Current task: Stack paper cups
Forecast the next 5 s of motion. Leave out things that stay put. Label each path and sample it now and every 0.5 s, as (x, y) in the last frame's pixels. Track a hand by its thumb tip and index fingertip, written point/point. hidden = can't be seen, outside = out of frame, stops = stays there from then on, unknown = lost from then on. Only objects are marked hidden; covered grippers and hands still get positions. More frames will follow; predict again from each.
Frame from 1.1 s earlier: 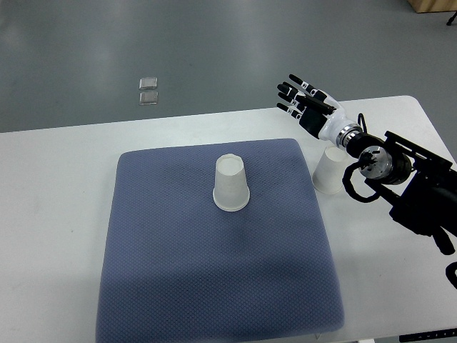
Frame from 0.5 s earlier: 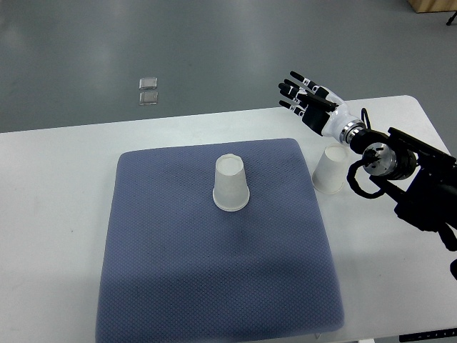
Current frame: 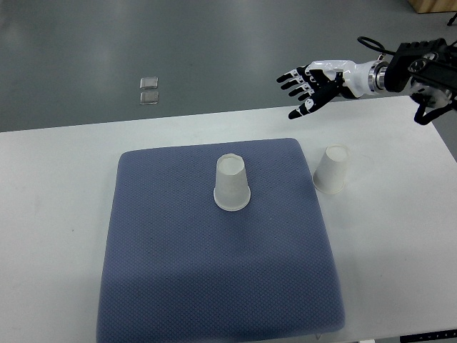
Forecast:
white paper cup: (331, 170) (331, 170) (331, 170) (331, 170) (331, 170) (331, 170) (333, 174) (322, 137) (310, 100) (285, 90) (263, 111)
black and white robot hand: (290, 116)/(278, 80) (340, 102)/(300, 73) (348, 119)/(304, 89) (343, 144)/(308, 115) (340, 163)/(313, 135) (338, 174)/(313, 144) (332, 169)/(321, 157) (321, 130)/(308, 119) (311, 90)/(295, 80) (285, 80)/(268, 69) (261, 102)/(244, 90)

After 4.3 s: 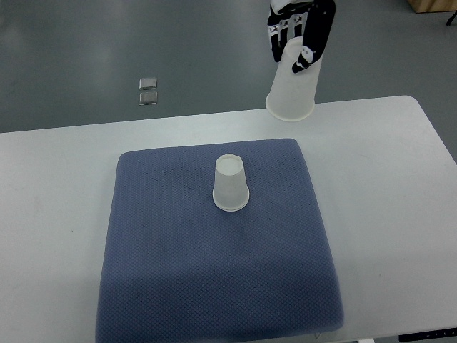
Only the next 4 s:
white paper cup: (294, 82) (272, 102) (249, 123) (226, 143) (228, 160) (230, 177) stops
black and white robot hand: (294, 71)/(277, 61) (270, 93)/(253, 82) (246, 115)/(230, 103) (222, 137)/(206, 124) (226, 146)/(208, 131) (230, 154)/(209, 137) (233, 122)/(221, 102) (237, 79)/(237, 56) (239, 54)/(246, 29)

